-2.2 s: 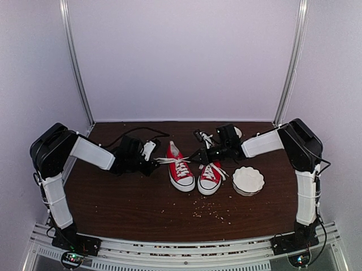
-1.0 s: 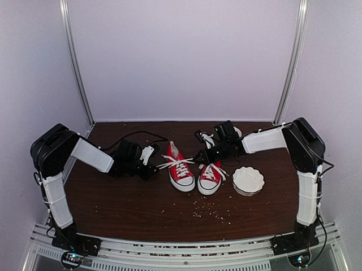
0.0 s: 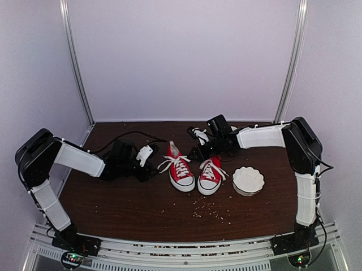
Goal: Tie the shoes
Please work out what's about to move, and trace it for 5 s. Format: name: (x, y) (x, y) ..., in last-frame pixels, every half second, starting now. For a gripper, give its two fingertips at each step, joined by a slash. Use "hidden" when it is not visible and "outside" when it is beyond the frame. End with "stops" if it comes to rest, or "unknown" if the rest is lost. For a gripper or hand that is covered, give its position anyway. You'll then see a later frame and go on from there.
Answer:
left gripper: (159, 170)/(157, 173) (172, 168)/(169, 171) (176, 171)/(174, 174) (178, 169)/(176, 172) (178, 168)/(176, 171) (178, 168)/(175, 171) (175, 171)/(173, 173) (177, 169)/(175, 171) (179, 167)/(177, 169) stops
right gripper: (187, 156)/(190, 159) (189, 156)/(191, 159) (190, 155)/(193, 158) (191, 154)/(193, 158) (191, 154)/(193, 158) (190, 154)/(192, 158) (185, 149)/(186, 152) (181, 149)/(183, 151) stops

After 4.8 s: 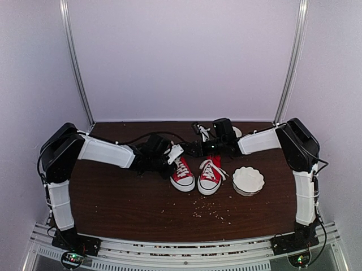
left gripper: (177, 166)/(176, 168) (176, 168)/(174, 170) (173, 171)/(171, 173) (171, 175)/(169, 177) (167, 177)/(165, 179) (165, 175)/(163, 177) (166, 172)/(165, 174) (161, 165)/(160, 167) (159, 167)/(158, 168) stops
right gripper: (180, 149)/(181, 152) (180, 149)/(181, 152) (180, 148)/(182, 151) (178, 149)/(179, 152) (175, 149)/(176, 152) (175, 150)/(177, 152) (177, 151)/(178, 153) (181, 157)/(182, 159) (184, 161)/(185, 162) stops

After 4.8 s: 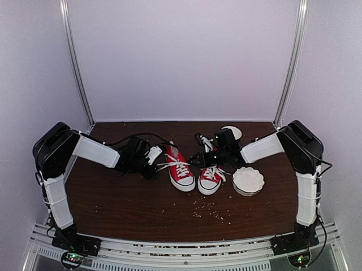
left gripper: (157, 168)/(156, 169) (158, 163)/(157, 165) (165, 152)/(163, 154) (170, 157)/(167, 160) (165, 163)/(166, 169) (147, 158)/(151, 162) (154, 161)/(157, 164) (166, 165)/(168, 169) (173, 167)/(174, 171) (174, 169)/(175, 171) (172, 170)/(172, 173)
right gripper: (187, 161)/(188, 163) (187, 158)/(188, 159) (186, 157)/(187, 159) (183, 153)/(185, 155) (183, 153)/(186, 156) (200, 137)/(202, 140) (217, 131)/(220, 135) (234, 128)/(237, 134) (239, 128)/(242, 135) (236, 129)/(240, 135) (232, 130)/(235, 135)

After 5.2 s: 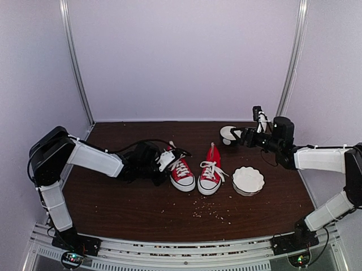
left gripper: (171, 171)/(170, 173) (168, 177)/(167, 179) (168, 176)/(167, 178) (169, 177)/(168, 178) (168, 177)/(167, 179) (162, 176)/(163, 179) (164, 172)/(164, 175) (167, 167)/(167, 170) (168, 164)/(167, 167) (164, 165)/(163, 167) (161, 165)/(160, 167)
right gripper: (230, 130)/(234, 135) (196, 143)/(199, 146) (177, 149)/(179, 152) (176, 152)/(178, 155) (176, 155)/(178, 157) (177, 154)/(179, 156) (178, 154)/(180, 156) (180, 155)/(181, 157) (181, 156)/(183, 157) (184, 157)/(186, 159) (187, 159)/(189, 160)

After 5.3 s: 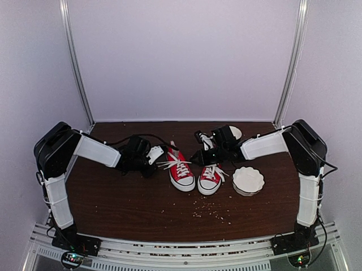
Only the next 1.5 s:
left gripper: (158, 165)/(157, 167) (160, 171)/(162, 173) (145, 166)/(150, 168) (124, 156)/(130, 157)
right gripper: (189, 160)/(191, 161) (188, 155)/(191, 157) (209, 144)/(212, 149) (238, 133)/(241, 139)

